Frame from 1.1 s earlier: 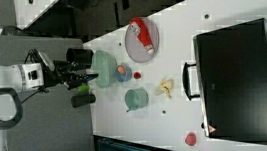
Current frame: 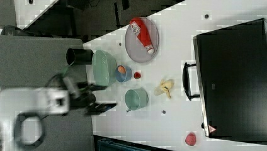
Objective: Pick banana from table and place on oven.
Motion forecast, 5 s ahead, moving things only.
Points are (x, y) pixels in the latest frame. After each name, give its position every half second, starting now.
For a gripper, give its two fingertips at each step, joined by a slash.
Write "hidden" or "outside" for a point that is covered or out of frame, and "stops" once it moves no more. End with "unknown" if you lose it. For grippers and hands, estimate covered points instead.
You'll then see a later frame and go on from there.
peeled plush banana: (165, 88) (165, 88) (165, 88) (165, 88) (166, 88) (149, 81) (122, 76) (152, 80) (201, 84) (225, 85) (227, 86)
black robot gripper: (107, 87)/(117, 104) (141, 83)/(150, 97) (150, 83)/(159, 96) (158, 83)/(167, 94) (161, 86)/(166, 93) (144, 82)/(147, 87) (116, 77)/(120, 83) (144, 80)/(148, 89) (191, 83)/(195, 94) (213, 85)/(219, 96) (205, 87)/(216, 98)

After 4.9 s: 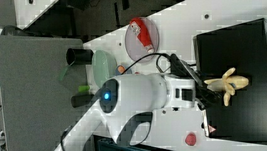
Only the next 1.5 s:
black robot gripper: (212, 86)/(222, 96) (182, 88)/(197, 104) (117, 78)/(131, 93) (73, 70)/(85, 82)

